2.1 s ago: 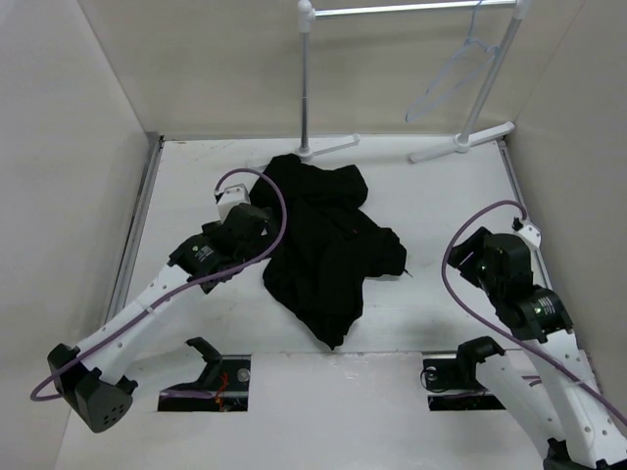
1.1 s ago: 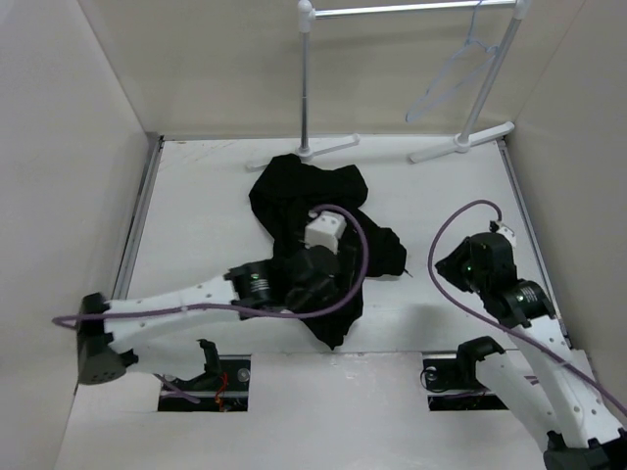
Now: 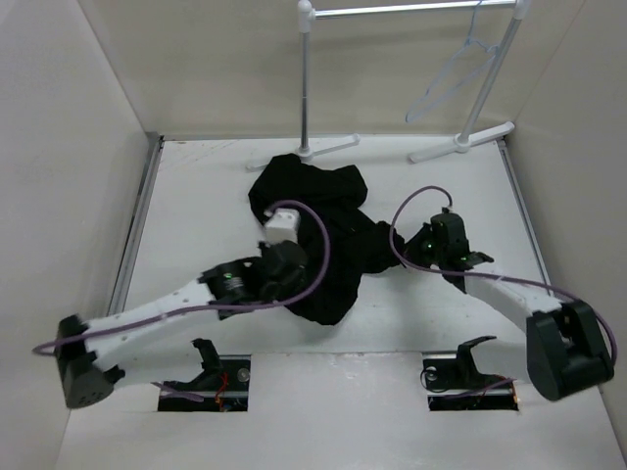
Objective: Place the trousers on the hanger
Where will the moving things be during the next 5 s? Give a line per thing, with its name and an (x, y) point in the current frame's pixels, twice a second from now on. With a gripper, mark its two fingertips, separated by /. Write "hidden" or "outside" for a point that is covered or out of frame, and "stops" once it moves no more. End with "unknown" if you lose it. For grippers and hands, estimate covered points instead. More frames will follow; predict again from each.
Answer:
black trousers: (318, 236) (369, 241) (402, 255) (394, 254) (375, 251) (300, 202) (345, 242) (348, 250) (347, 250) (339, 269) (339, 269)
robot's left gripper: (293, 260)/(295, 260) (167, 167)/(172, 165) (307, 247)/(332, 245) (342, 277)/(362, 276) (290, 234)/(292, 233) (101, 140)/(103, 137) (148, 220)/(152, 215) (203, 277)/(225, 263) (208, 282)/(211, 280) (203, 242)/(221, 229) (296, 202)/(320, 195)
robot's right gripper: (396, 250)/(396, 250) (459, 184)/(459, 184) (464, 231)/(464, 231) (456, 229)/(456, 229) (454, 228)/(454, 228) (486, 168)/(486, 168) (465, 273)/(466, 273) (443, 247)/(467, 259) (393, 260)/(393, 260) (370, 312)/(392, 313) (434, 225)/(450, 238)

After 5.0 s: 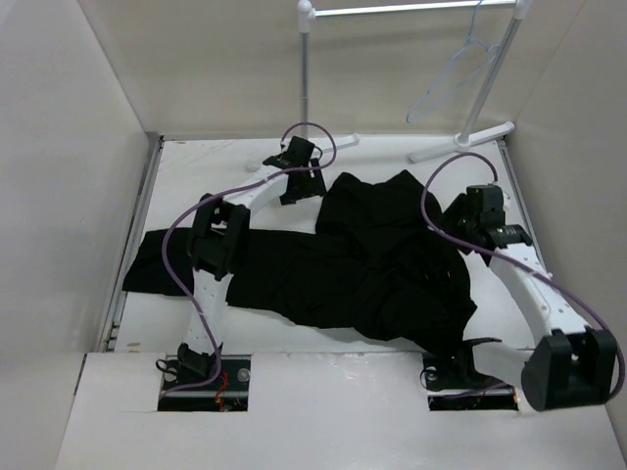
black trousers: (339, 269) (339, 269) (334, 269) (322, 268) (308, 266) (297, 264) (297, 264) (297, 264) (297, 264) (303, 264) (328, 262)
robot's left gripper: (297, 202)/(320, 195) (316, 208)/(338, 200) (336, 207)/(337, 206) (315, 138)/(323, 136) (226, 199)/(249, 187) (221, 227)/(245, 213) (241, 218)/(260, 208) (245, 212)/(266, 202) (265, 210)/(288, 200) (263, 209)/(288, 199) (239, 214)/(263, 202)
robot's right gripper: (434, 225)/(450, 238) (435, 215)/(446, 227) (414, 191)/(414, 191) (407, 194)/(423, 207) (381, 237)/(396, 244) (404, 248)/(404, 248) (406, 245)/(409, 247) (394, 177)/(413, 187) (364, 225)/(378, 230) (363, 225)/(363, 225) (392, 235)/(392, 235)

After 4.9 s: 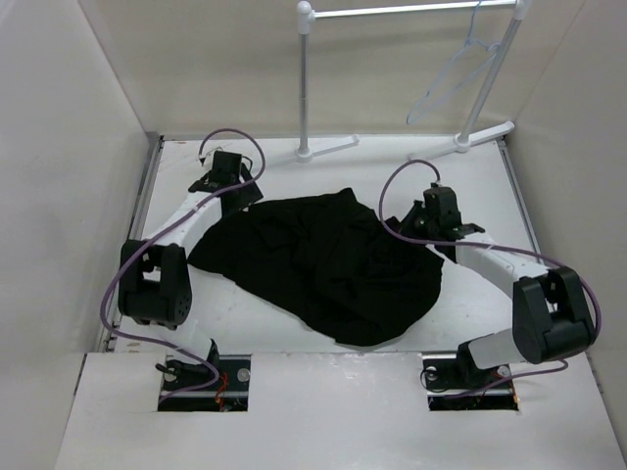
black trousers: (328, 262) (326, 262) (314, 257) (305, 251) (312, 257) (313, 258) (313, 259) (312, 251) (303, 210) (301, 207) (317, 225)
robot's left gripper: (232, 212)/(256, 199) (263, 211)/(268, 209) (215, 134)/(216, 133) (146, 163)/(162, 140) (191, 216)/(208, 199) (208, 165)/(224, 156) (203, 164)/(218, 156) (190, 147)/(191, 146) (105, 89)/(106, 87) (82, 98)/(83, 96) (131, 83)/(132, 81)
robot's right gripper: (391, 231)/(391, 231) (391, 236)/(391, 236) (399, 231)/(399, 231) (416, 231)/(416, 231) (415, 230)/(415, 230) (412, 232)/(412, 232) (395, 238)/(395, 238) (414, 204)/(414, 204) (431, 172)/(431, 172) (453, 178)/(453, 178) (454, 195)/(454, 195)

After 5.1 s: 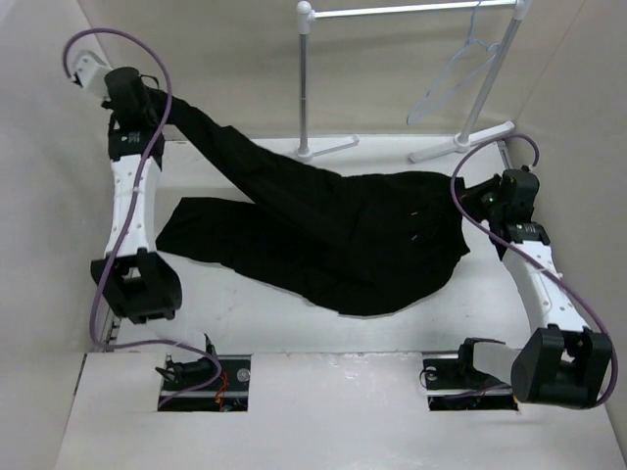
black trousers: (318, 227) (318, 227) (319, 226) (319, 228) (319, 227) (312, 213) (304, 218) (302, 224) (321, 238) (309, 255) (309, 257)
robot's left gripper: (143, 88)/(144, 86) (150, 182)/(164, 161) (165, 267)/(179, 243) (179, 269)/(185, 249) (180, 256)/(180, 254) (127, 220)/(128, 218) (117, 203)/(119, 202) (139, 176)/(140, 175) (134, 293)/(135, 291) (125, 258)/(137, 235) (175, 176)/(185, 164)
robot's right gripper: (455, 192)/(455, 192) (446, 191)/(446, 191) (442, 180)/(443, 183) (461, 230)/(467, 241) (456, 260)/(456, 260) (471, 248)/(471, 248) (476, 222)/(476, 222) (479, 200)/(479, 200) (460, 278)/(460, 278) (469, 277)/(482, 296) (442, 256)/(445, 259)

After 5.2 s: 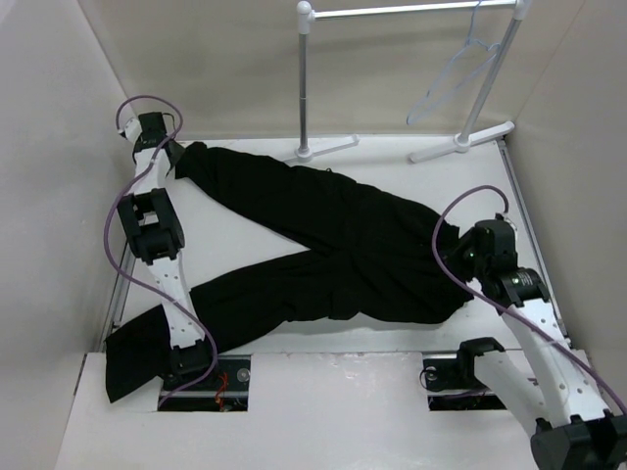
robot's left gripper: (169, 170)/(178, 158) (178, 159)/(181, 155) (183, 110)/(184, 109) (145, 144)/(146, 142) (138, 200)/(145, 186) (164, 174)/(177, 160) (171, 189)/(174, 186) (159, 202)/(160, 201) (157, 208)/(158, 206) (154, 211)/(169, 190) (162, 292)/(174, 270)
robot's right gripper: (438, 253)/(441, 257) (420, 259)/(424, 262) (411, 245)/(420, 252) (403, 239)/(412, 246) (424, 228)/(434, 237) (438, 210)/(448, 221) (449, 214)/(460, 229) (458, 222)/(458, 222) (473, 199)/(473, 199) (479, 187)/(488, 206) (433, 200)/(434, 201)

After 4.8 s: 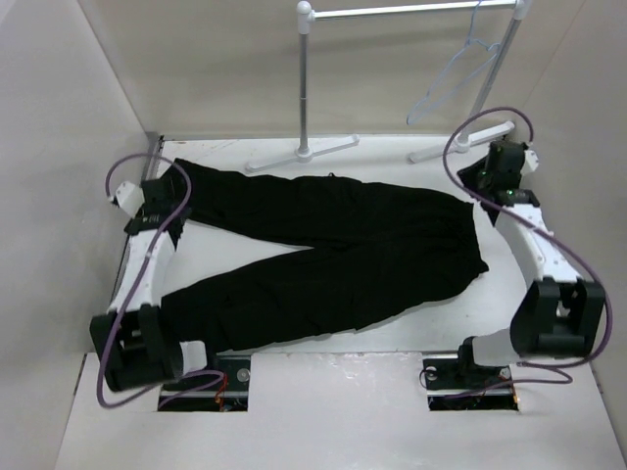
black trousers: (309, 255) (309, 255) (308, 250) (306, 242) (306, 240) (306, 240) (306, 240) (302, 233) (299, 217) (308, 207) (309, 199)
robot's left gripper: (162, 238)/(176, 217) (179, 305)/(188, 287) (180, 258)/(181, 255) (157, 267)/(168, 246) (155, 315)/(158, 296) (156, 298)/(156, 295) (154, 278)/(155, 276) (141, 273)/(141, 271) (127, 191)/(128, 190) (160, 152)/(162, 150) (160, 153)/(177, 136)
robot's right gripper: (462, 173)/(465, 177) (401, 234)/(404, 237) (399, 232)/(404, 236) (418, 236)/(422, 239) (406, 268)/(417, 276) (433, 274)/(443, 286) (453, 290)/(458, 297) (463, 279)/(463, 279) (457, 239)/(457, 239) (452, 187)/(452, 187) (442, 175)/(453, 190)

